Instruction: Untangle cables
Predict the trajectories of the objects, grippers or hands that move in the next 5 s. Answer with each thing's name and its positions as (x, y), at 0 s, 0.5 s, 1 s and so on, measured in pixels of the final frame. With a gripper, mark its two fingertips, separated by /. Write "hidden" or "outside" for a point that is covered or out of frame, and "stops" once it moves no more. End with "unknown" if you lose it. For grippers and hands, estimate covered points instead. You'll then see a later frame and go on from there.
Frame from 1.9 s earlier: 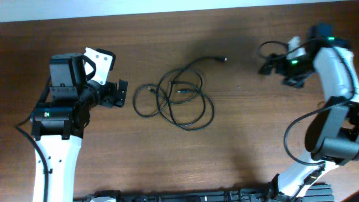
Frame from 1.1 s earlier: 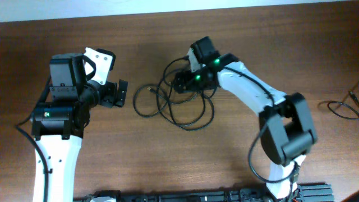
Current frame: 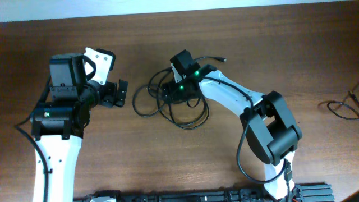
thick black cable with large plugs: (182, 93) (182, 93) (181, 93) (180, 92) (185, 90) (193, 83) (205, 81) (216, 80) (225, 79) stops
thin black cable with gold plugs: (175, 103) (175, 103) (175, 103) (176, 102) (182, 100) (188, 97) (191, 95) (194, 93) (196, 91) stops
robot's right gripper: (162, 98)/(181, 94) (150, 101)/(169, 96) (149, 102)/(166, 99) (157, 103)/(157, 103) (175, 88)/(175, 88) (200, 8)/(200, 8) outside outside outside/(313, 5) (227, 54)/(244, 49) (212, 83)/(225, 77)

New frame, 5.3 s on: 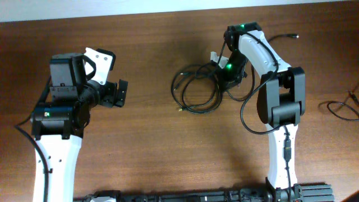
thick black cable with large plugs: (227, 80) (218, 46) (236, 31) (251, 32) (286, 42) (329, 49) (331, 57) (331, 61) (332, 62) (333, 61) (334, 59)
thin black cable with gold plugs: (196, 91) (197, 90) (204, 87) (212, 91) (217, 97) stops
robot's right gripper: (221, 91)/(221, 91) outside outside outside outside outside (328, 40)/(341, 52) (311, 29)/(331, 45) (358, 2)/outside (264, 35)/(295, 36) (235, 85)/(257, 79)

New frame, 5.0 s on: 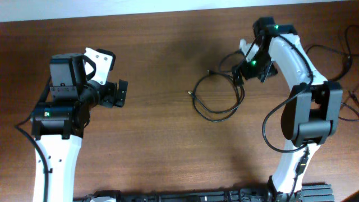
thin black cable with gold plugs: (218, 97) (212, 98) (252, 91) (292, 93) (300, 97) stops
robot's left gripper: (94, 76)/(126, 85) (94, 76)/(126, 85) (94, 76)/(126, 85) (94, 76)/(126, 85) (94, 76)/(126, 85) (94, 76)/(126, 85) (95, 76)/(127, 85) (105, 84)/(135, 95) (112, 101)/(143, 113) (103, 117)/(133, 121) (100, 117)/(131, 119)
robot's right gripper: (235, 85)/(257, 79) (223, 91)/(234, 85) (269, 82)/(273, 81) (320, 100)/(328, 105) (251, 50)/(280, 48) (220, 59)/(247, 51) stops

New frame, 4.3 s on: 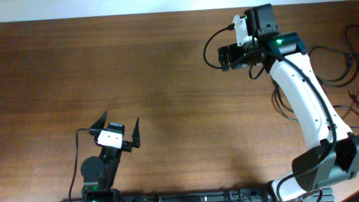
robot's left gripper: (108, 112)/(138, 118) (100, 117)/(131, 119) (100, 117)/(131, 119) stops
robot's right gripper: (220, 59)/(247, 51) (220, 59)/(247, 51) (220, 59)/(247, 51) (220, 59)/(247, 51) (220, 59)/(247, 51) (221, 57)/(248, 49) (227, 71)/(254, 64) (239, 101)/(269, 93) (241, 113)/(271, 105) (244, 113)/(274, 107) (247, 111)/(276, 107)

